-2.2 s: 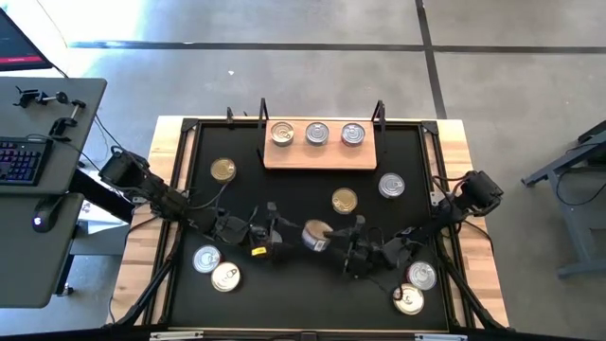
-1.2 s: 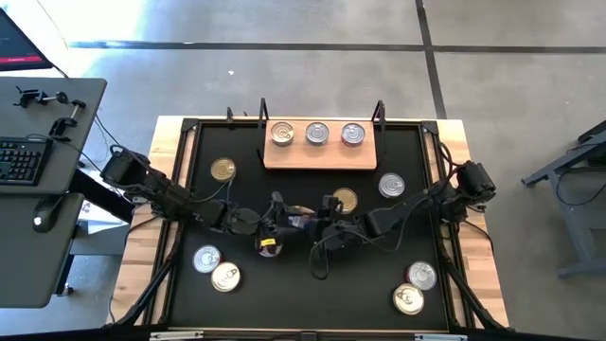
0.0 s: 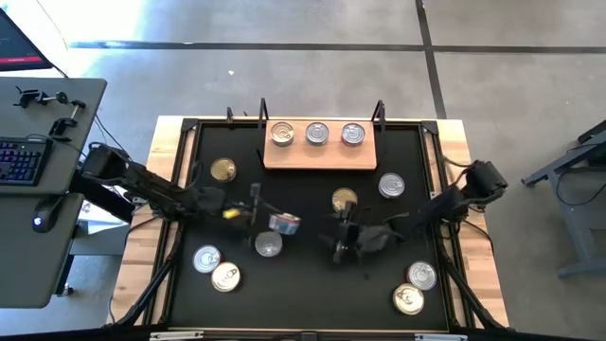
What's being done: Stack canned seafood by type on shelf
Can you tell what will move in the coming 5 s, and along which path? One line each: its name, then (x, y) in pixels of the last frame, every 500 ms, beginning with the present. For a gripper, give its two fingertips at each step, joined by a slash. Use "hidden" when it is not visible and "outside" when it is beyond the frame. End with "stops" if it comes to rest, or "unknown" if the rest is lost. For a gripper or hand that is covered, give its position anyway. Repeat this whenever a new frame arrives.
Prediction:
gold-lidded can with blue label: (284, 224) (283, 214) (283, 202) (286, 180) (284, 171) (281, 162) (279, 154) stops
left gripper: (283, 214)/(278, 230) (284, 205)/(279, 222) (282, 193)/(280, 210) (272, 174)/(276, 192) (268, 179)/(273, 197) (264, 185)/(270, 203) (259, 190)/(265, 208) (251, 190)/(259, 208) (256, 187)/(262, 202) (265, 189)/(268, 207) (267, 192)/(268, 210)
right gripper: (323, 216)/(317, 236) (302, 206)/(299, 224) (285, 194)/(284, 210) (286, 174)/(285, 190) (283, 165)/(280, 181) (281, 156)/(276, 173) (284, 151)/(276, 168) (310, 167)/(302, 184) (338, 196)/(338, 215) (364, 206)/(356, 226) (377, 187)/(366, 208)

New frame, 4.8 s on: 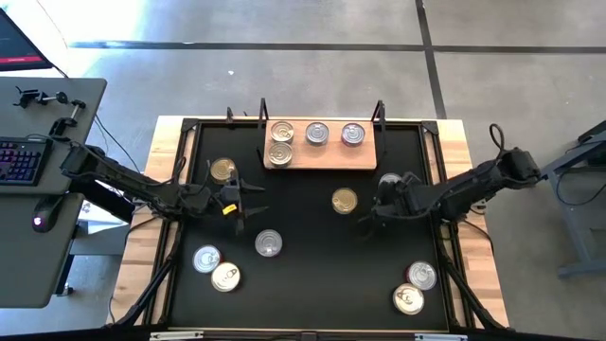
silver can: (391, 186) (382, 193) (366, 219) (358, 221) (299, 237) (292, 238) (291, 232) (279, 211) (280, 206) (287, 206) (297, 212)
left gripper: (265, 189)/(269, 207) (268, 196)/(268, 214) (267, 197)/(267, 216) (268, 199)/(267, 218) (268, 209)/(265, 229) (280, 229)/(271, 244) (293, 220)/(285, 237) (285, 204)/(278, 222) (286, 200)/(281, 218) (292, 199)/(286, 218) (300, 203)/(294, 222)
right gripper: (374, 199)/(360, 221) (376, 182)/(370, 203) (359, 210)/(360, 233) (361, 209)/(356, 239) (337, 223)/(337, 234) (312, 219)/(314, 227) (305, 216)/(307, 229) (320, 223)/(323, 239) (319, 221)/(321, 238) (316, 217)/(317, 235) (308, 212)/(309, 231)

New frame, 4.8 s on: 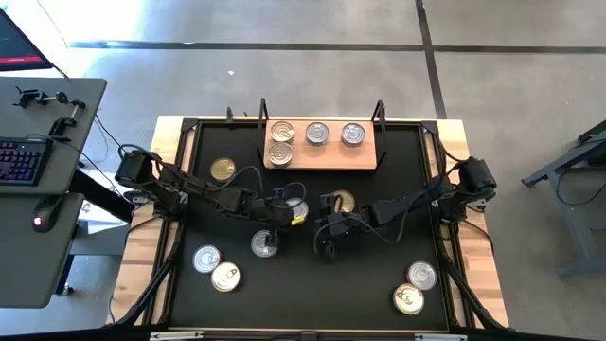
silver can: (295, 210) (298, 214) (295, 222) (302, 201) (309, 180) (316, 159) (315, 158) (314, 157) (315, 155) (316, 153) (318, 149)
left gripper: (299, 202)/(293, 222) (302, 206)/(295, 224) (299, 209)/(293, 228) (287, 216)/(280, 234) (275, 222)/(267, 240) (263, 228)/(254, 245) stops
right gripper: (311, 214)/(312, 233) (303, 208)/(305, 228) (299, 212)/(300, 232) (306, 193)/(304, 212) (312, 173)/(307, 191) (319, 153)/(311, 170) (318, 152)/(309, 169) (316, 151)/(308, 168) (318, 150)/(309, 165) (319, 149)/(311, 162) (322, 145)/(316, 159)

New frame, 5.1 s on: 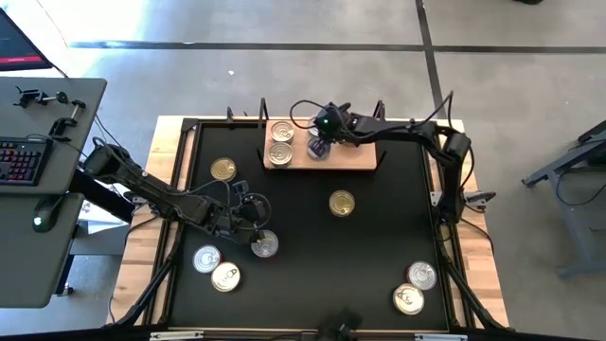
silver can with red label: (264, 243) (264, 243) (264, 243) (276, 237) (297, 227) (302, 226) (303, 227) (304, 228) (304, 227) (302, 225) (312, 211)
left gripper: (263, 228)/(254, 245) (263, 228)/(254, 245) (264, 231)/(254, 251) (278, 227)/(268, 248) (299, 217)/(291, 239) stops
right gripper: (323, 144)/(317, 158) (329, 142)/(326, 155) (318, 191)/(317, 207) (310, 220)/(312, 238) (307, 218)/(310, 236) (308, 218)/(311, 237) (316, 221)/(318, 240) (324, 224)/(324, 242) (321, 223)/(321, 241) (311, 219)/(311, 236) (316, 204)/(314, 220)

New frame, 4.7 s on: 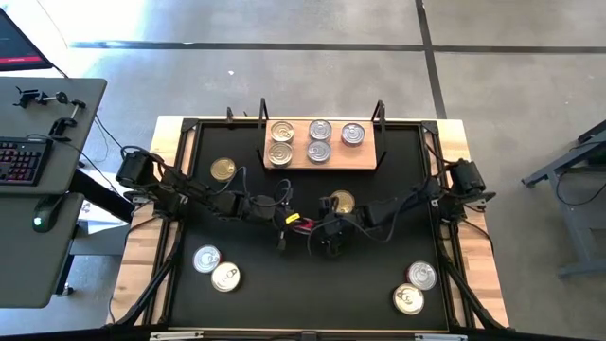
silver can with red label: (302, 224) (319, 201) (337, 178) (351, 159) (354, 156) stops
left gripper: (304, 215)/(297, 235) (298, 219)/(291, 239) (291, 222)/(285, 243) (286, 225)/(280, 246) stops
right gripper: (307, 217)/(307, 234) (323, 195)/(319, 211) (339, 172)/(331, 188) (352, 154)/(341, 169) (354, 151)/(343, 168) stops

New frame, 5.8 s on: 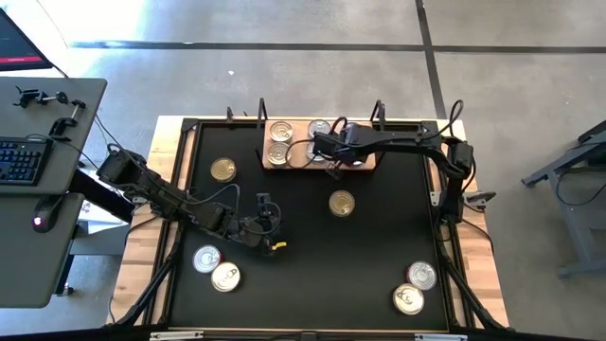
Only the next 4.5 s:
left gripper: (286, 225)/(280, 246) (286, 225)/(280, 246) (286, 225)/(280, 246) (268, 234)/(256, 253) (245, 244)/(228, 260) (226, 245)/(209, 258) (233, 232)/(218, 247) (236, 183)/(231, 203) (234, 166)/(233, 187) (233, 161)/(233, 182)
right gripper: (351, 147)/(339, 168) (352, 145)/(341, 166) (351, 144)/(340, 165) (328, 201)/(324, 220) (318, 224)/(319, 244) (323, 220)/(323, 242) (336, 221)/(336, 248) stops

